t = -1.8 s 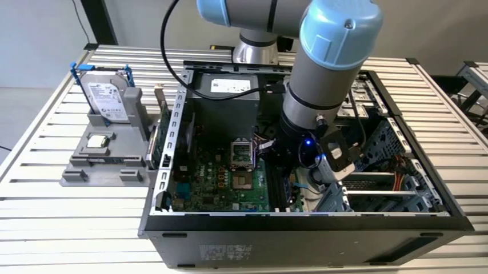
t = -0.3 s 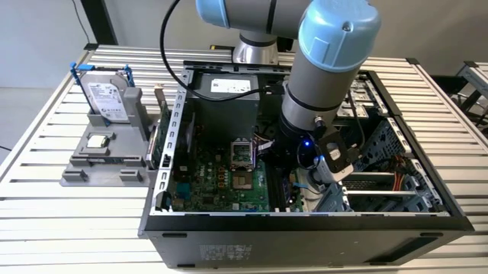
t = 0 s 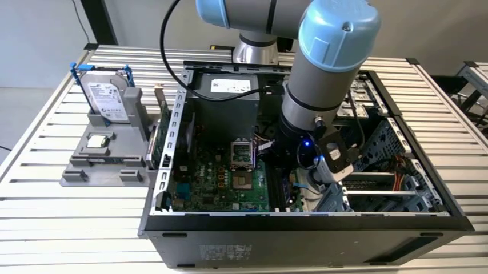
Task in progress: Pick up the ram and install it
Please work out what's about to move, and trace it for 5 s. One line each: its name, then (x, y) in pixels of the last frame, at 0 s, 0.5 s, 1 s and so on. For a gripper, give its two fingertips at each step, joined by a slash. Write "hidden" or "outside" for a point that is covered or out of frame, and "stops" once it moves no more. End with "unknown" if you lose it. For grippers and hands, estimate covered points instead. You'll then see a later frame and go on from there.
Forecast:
gripper: (284, 174)/(284, 174) (284, 174)/(284, 174) (284, 174)/(284, 174) (284, 175)/(284, 175) (283, 176)/(283, 176) (282, 176)/(282, 176) (283, 177)/(283, 177) (283, 177)/(283, 177) (305, 175)/(263, 173) (306, 171)/(264, 169) (310, 164)/(266, 163)

